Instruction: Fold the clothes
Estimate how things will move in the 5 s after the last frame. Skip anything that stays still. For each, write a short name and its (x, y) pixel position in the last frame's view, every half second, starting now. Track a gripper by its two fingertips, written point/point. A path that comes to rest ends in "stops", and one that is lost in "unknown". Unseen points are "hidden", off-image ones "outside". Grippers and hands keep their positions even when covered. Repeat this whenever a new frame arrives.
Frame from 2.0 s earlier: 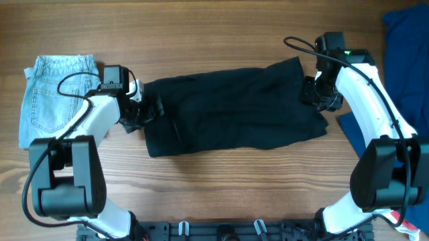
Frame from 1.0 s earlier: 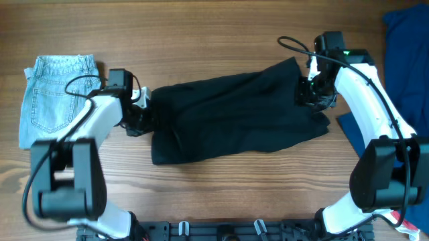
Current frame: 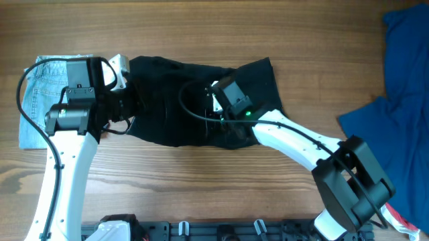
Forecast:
black shorts: (204, 104) (200, 104) (200, 104) (216, 97) (227, 96) (232, 97) (233, 99) (234, 100) (234, 99) (234, 99) (230, 109)
robot's left gripper: (154, 94)/(154, 94) (155, 89)/(155, 89) (155, 86)/(155, 86) (187, 75)/(187, 75) (215, 69)/(216, 69) (232, 80)/(233, 79) (248, 86)/(252, 85) (232, 85)/(250, 80) (194, 85)/(211, 80) (187, 108)/(203, 103) (192, 133)/(192, 133)
robot's right gripper: (203, 123)/(203, 123) (189, 129)/(190, 129) (222, 109)/(223, 109) (276, 115)/(277, 116) (274, 130)/(276, 131) (273, 130)/(274, 131) (273, 130)/(274, 131) (273, 130)/(274, 131) (279, 96)/(282, 97) (251, 123)/(254, 123) (258, 130)/(262, 131)

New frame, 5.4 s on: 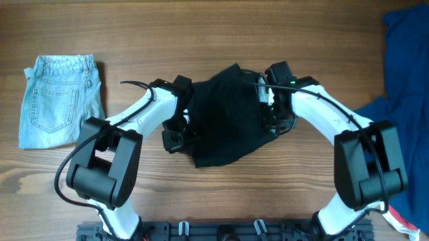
black shorts: (227, 117) (227, 117) (227, 117) (227, 117) (225, 126) (229, 130) (229, 130) (229, 130) (229, 132) (134, 97) (85, 83)
robot's left gripper: (193, 155)/(193, 155) (200, 159)/(202, 159) (170, 78)/(198, 73) (176, 96)/(195, 91) (174, 140)/(179, 138) (174, 140)/(183, 137) (183, 99)/(211, 93) (197, 107)/(220, 103) (218, 119)/(219, 118) (127, 74)/(128, 74) (53, 67)/(54, 67)
robot's right gripper: (266, 125)/(270, 125) (284, 116)/(288, 117) (283, 105)/(289, 106) (255, 128)/(263, 129) (253, 130)/(261, 131) (257, 119)/(269, 120) (258, 119)/(270, 120) (258, 120)/(270, 121) (260, 125)/(274, 126) (272, 114)/(287, 115) (273, 117)/(289, 118)

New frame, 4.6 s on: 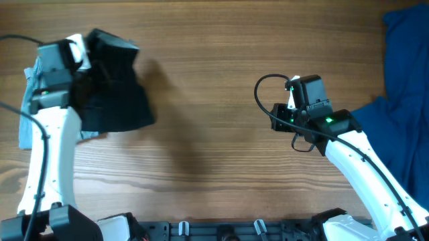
black shorts: (107, 87) (76, 81) (73, 84) (67, 88) stops
robot's left gripper: (100, 72)/(101, 71) (51, 67)/(52, 67) (23, 74)/(46, 65) (8, 91)/(35, 68) (116, 83)/(144, 72) (150, 119)/(179, 112) (141, 109)/(174, 112) (126, 123)/(165, 126) stops
robot's right gripper: (273, 115)/(288, 116) (273, 117)/(289, 118) (273, 117)/(289, 118) (272, 118)/(290, 119) (259, 89)/(291, 88) (263, 100)/(296, 99) (297, 116)/(335, 116) (305, 123)/(344, 124) (305, 123)/(343, 124) (324, 125)/(365, 129) (319, 126)/(360, 125)

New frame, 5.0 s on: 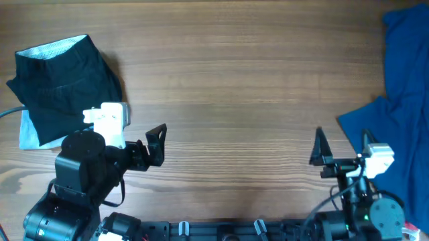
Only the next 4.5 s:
robot's left gripper: (126, 123)/(165, 126) (126, 123)/(165, 126) (126, 123)/(165, 126) (126, 123)/(165, 126) (120, 132)/(158, 132) (115, 141)/(149, 137) (107, 124)/(143, 123) (114, 127)/(149, 128) stops
robot's right gripper: (319, 126)/(360, 125) (296, 126)/(331, 121) stops

